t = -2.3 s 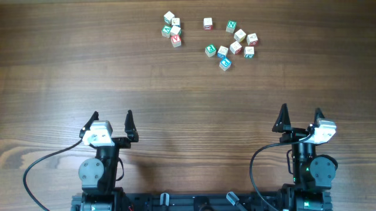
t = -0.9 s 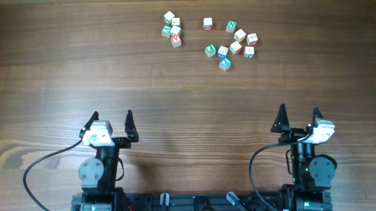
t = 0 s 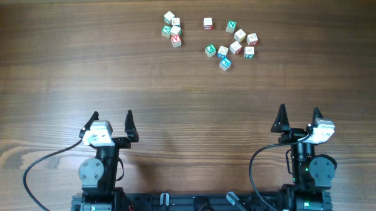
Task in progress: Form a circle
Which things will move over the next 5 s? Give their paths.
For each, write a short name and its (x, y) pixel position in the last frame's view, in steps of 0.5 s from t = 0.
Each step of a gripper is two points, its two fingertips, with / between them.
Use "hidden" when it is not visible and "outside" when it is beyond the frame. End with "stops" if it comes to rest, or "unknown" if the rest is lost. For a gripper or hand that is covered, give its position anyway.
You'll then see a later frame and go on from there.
robot's left gripper: (98, 111)/(130, 111) (99, 110)/(131, 111) (110, 90)/(143, 99) (140, 30)/(170, 37) outside/(210, 4) (194, 6)/(219, 13) (199, 14)/(223, 20) (199, 56)/(223, 54) (195, 58)/(219, 56) (200, 54)/(220, 51) (201, 57)/(207, 56)

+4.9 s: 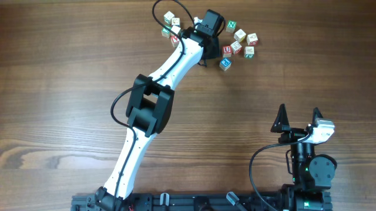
robot's left gripper: (204, 55)/(210, 54) (187, 57)/(194, 57) (142, 68)/(149, 66) (108, 78)/(115, 75) (114, 99)/(120, 96) (115, 92)/(121, 90) (111, 99)/(115, 94) (113, 104)/(118, 96) (111, 103)/(119, 94) (98, 94)/(117, 72) (79, 121)/(103, 96)

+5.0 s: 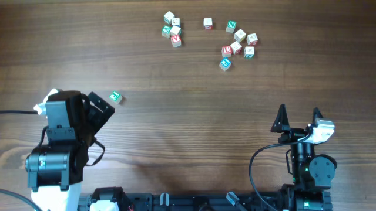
robot's left gripper: (79, 121)/(103, 96) (72, 133)/(98, 107) (73, 139)/(99, 113) (73, 143)/(99, 117) (80, 116)/(107, 94) stops
robot's right gripper: (283, 105)/(314, 108) (283, 105)/(314, 108) (276, 105)/(293, 109) (277, 104)/(288, 110) (300, 100)/(284, 112) (278, 76)/(290, 90) (237, 57)/(256, 66) (218, 53)/(239, 64) (224, 62)/(230, 66) (190, 79)/(197, 79) (167, 100)/(185, 88)

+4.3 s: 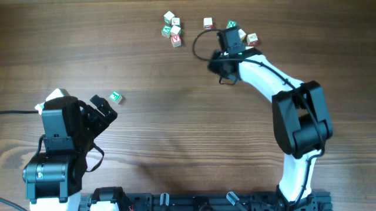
robot's left gripper: (80, 119)/(107, 97) (80, 119)/(107, 97) (80, 119)/(107, 97) (80, 119)/(107, 97) (80, 119)/(107, 97) (80, 119)/(107, 97) (80, 119)/(107, 97) (78, 120)/(105, 97) (51, 147)/(67, 113) (60, 135)/(72, 103) (46, 132)/(64, 101)
robot's right gripper: (213, 65)/(219, 68) (172, 95)/(181, 89) (175, 84)/(200, 94) (176, 77)/(187, 101) (177, 90)/(182, 102) (175, 92)/(180, 97) (172, 92)/(177, 97) (172, 92)/(177, 97) (158, 87)/(164, 91) (154, 83)/(161, 86) (142, 67)/(150, 69)

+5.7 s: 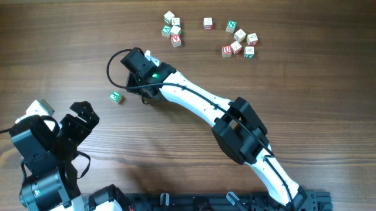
block with red V: (176, 41) (176, 41) (176, 41) (176, 41) (176, 41) (176, 41) (176, 41) (176, 41) hidden hidden (152, 91)
robot's right gripper: (132, 86)/(140, 88) (133, 85)/(151, 90) (107, 78)/(126, 69) (115, 80)/(127, 74) (119, 82)/(131, 76) (119, 84)/(131, 77) (142, 66)/(163, 60) (169, 30)/(190, 27) (167, 42)/(177, 40) (168, 64)/(174, 63) (149, 92)/(154, 88)

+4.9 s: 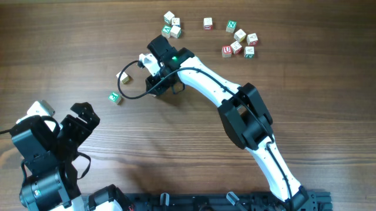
block with red V: (153, 91) (146, 90) (146, 99) stops
robot's left gripper: (66, 123)/(90, 101) (66, 123)/(90, 101) (66, 123)/(90, 101) (66, 123)/(90, 101) (66, 123)/(90, 101) (66, 124)/(90, 101) (66, 124)/(90, 101) (66, 124)/(90, 101) (66, 124)/(90, 101) (66, 124)/(90, 101) (109, 84)/(130, 71)
robot's right gripper: (150, 91)/(154, 87) (142, 85)/(150, 88) (146, 78)/(162, 83) (225, 59)/(246, 67) (307, 51)/(332, 73) (292, 71)/(316, 92) (279, 82)/(307, 96) (289, 106)/(322, 116) (286, 115)/(318, 125) stops

